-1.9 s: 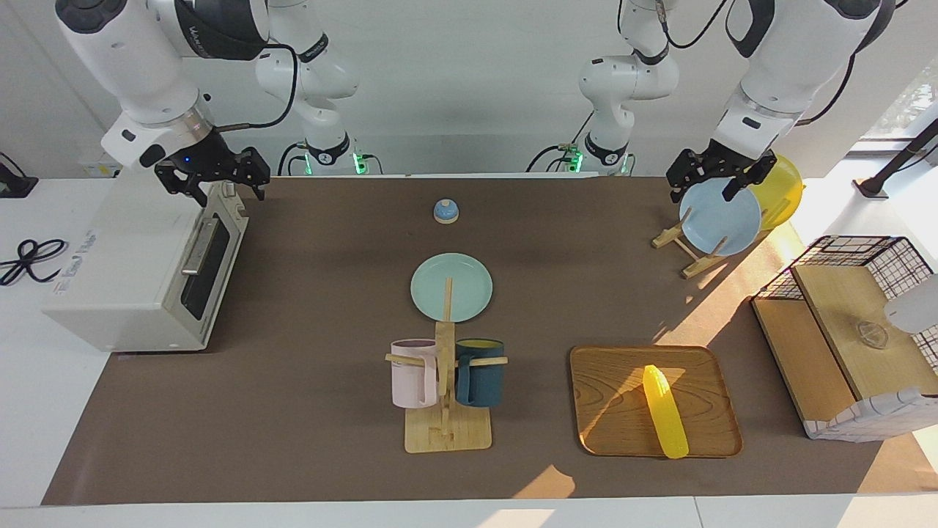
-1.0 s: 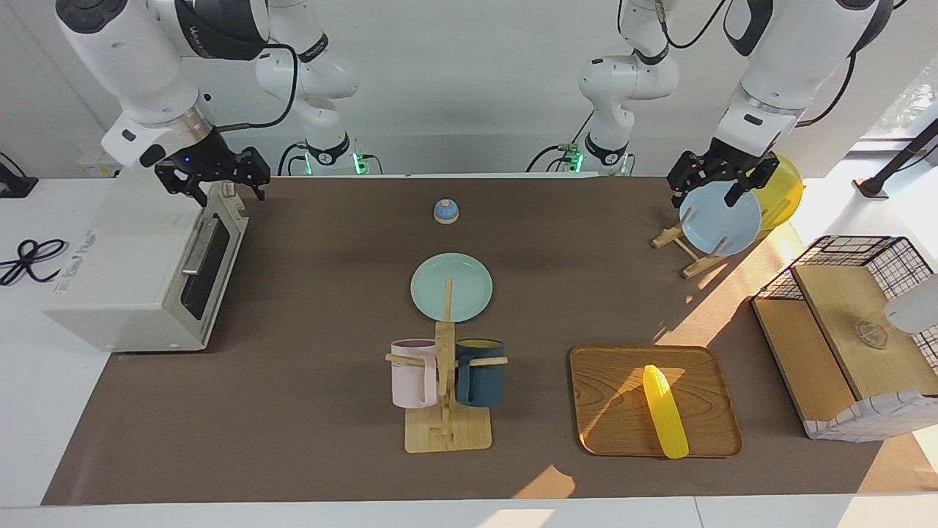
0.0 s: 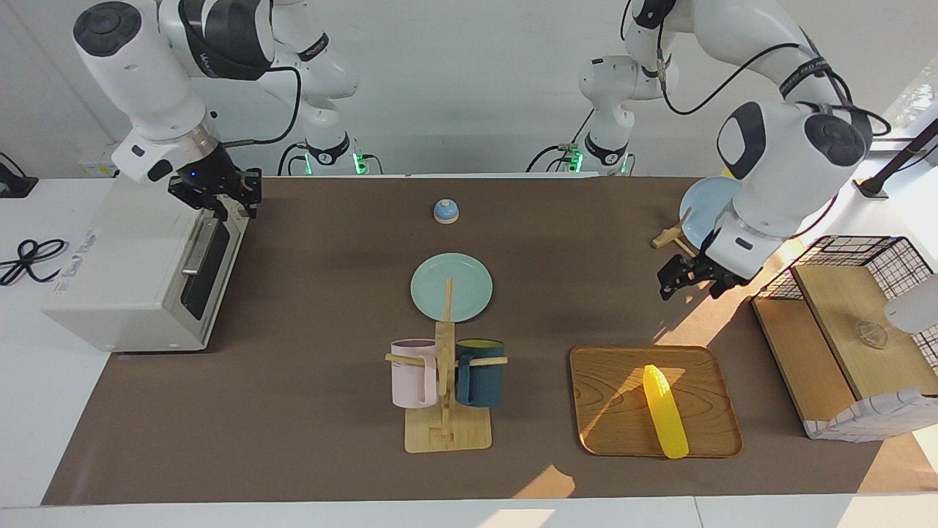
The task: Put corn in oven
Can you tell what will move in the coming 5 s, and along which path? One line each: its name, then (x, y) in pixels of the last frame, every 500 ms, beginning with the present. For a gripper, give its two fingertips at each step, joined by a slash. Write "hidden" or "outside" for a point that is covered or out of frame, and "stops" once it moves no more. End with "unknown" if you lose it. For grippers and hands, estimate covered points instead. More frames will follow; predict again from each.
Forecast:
yellow corn cob: (665, 411) (665, 411) (665, 411) (665, 411) (664, 408) (655, 374) (605, 305) (518, 276) (467, 281) (457, 285) (450, 286)
oven door with glass window: (213, 265) (213, 265) (213, 265) (213, 265) (232, 275) (249, 284) (255, 287) stops
robot's left gripper: (668, 296)/(714, 295) (648, 385)/(693, 386) (656, 405)/(703, 411) (643, 413)/(689, 420) (656, 417)/(682, 421) (652, 391)/(678, 394) (594, 308)/(619, 309) (501, 283)/(524, 284) (446, 284)/(468, 286) (442, 290)/(465, 292) (488, 280)/(530, 281)
robot's right gripper: (223, 217)/(252, 214) (222, 235)/(222, 235) (201, 240)/(202, 240) (200, 241)/(201, 241) (259, 257)/(260, 257) (288, 275)/(288, 275) (297, 284)/(297, 284) (304, 283)/(304, 283) (296, 279)/(318, 282) (295, 274)/(337, 277) (313, 272)/(354, 276)

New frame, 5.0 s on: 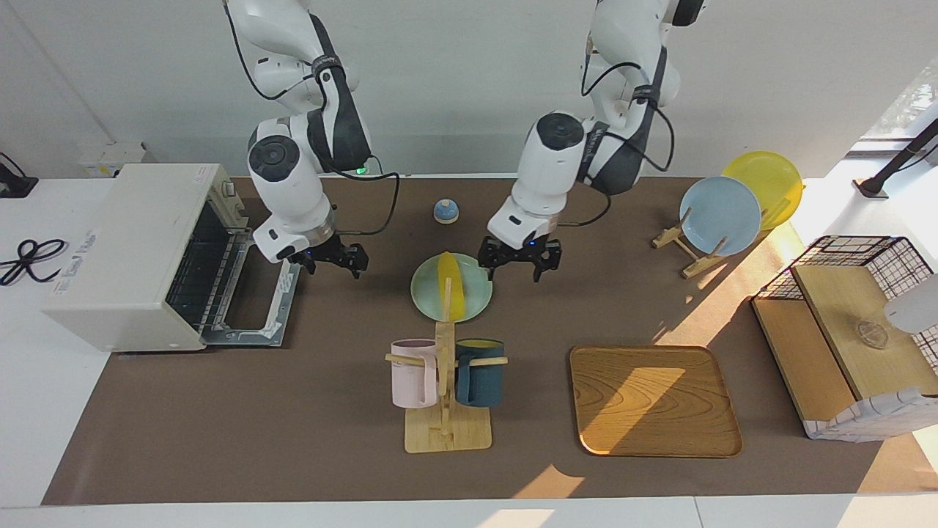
yellow corn cob: (450, 286) (450, 286) (448, 286) (448, 285) (445, 278) (412, 274) (345, 275) (250, 274) (213, 271) stops
light green plate: (451, 286) (451, 286) (451, 286) (451, 285) (449, 278) (417, 280) (349, 274) (257, 269) (220, 271) (209, 270) (209, 270)
robot's left gripper: (495, 279)/(537, 280) (619, 280)/(665, 278) (660, 229)/(708, 227) (647, 218)/(694, 218) (649, 217)/(697, 218) (652, 218)/(701, 219) stops
robot's right gripper: (316, 272)/(357, 276) (400, 258)/(441, 263) (468, 284)/(507, 292) (470, 288)/(497, 292) (484, 287)/(487, 287) (461, 281)/(462, 281) (394, 278)/(395, 278) (297, 271)/(298, 271) (256, 271)/(257, 271) (244, 269)/(252, 270) (256, 274)/(272, 275)

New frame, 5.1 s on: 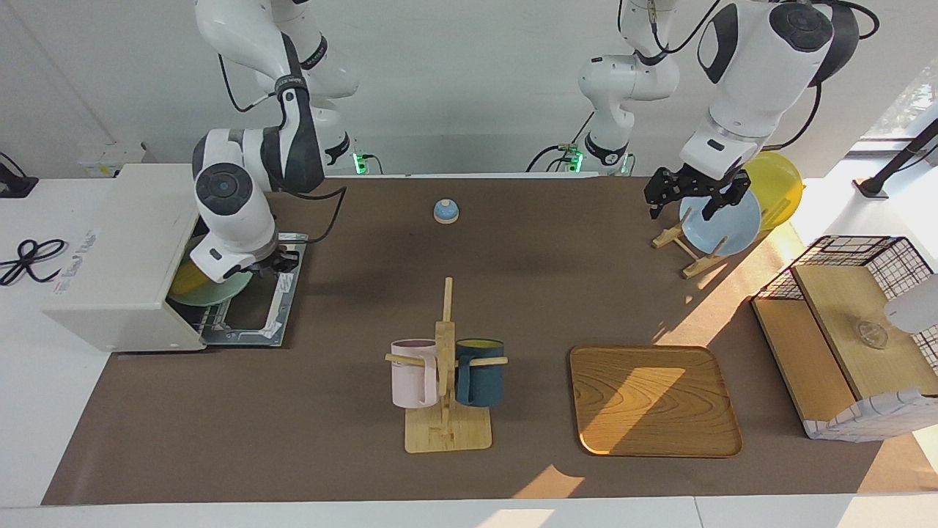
oven door with glass window: (256, 289) (256, 289) (256, 289) (255, 288) (249, 283) (225, 271) (213, 265) stops
robot's right gripper: (268, 276)/(278, 277) (306, 290)/(306, 290) (308, 289)/(308, 289) (298, 290)/(298, 290) (289, 278)/(289, 278) (221, 244)/(222, 244) (208, 203)/(224, 203) (208, 200)/(258, 195) (194, 206)/(249, 202) (206, 206)/(261, 201) (198, 203)/(252, 200)

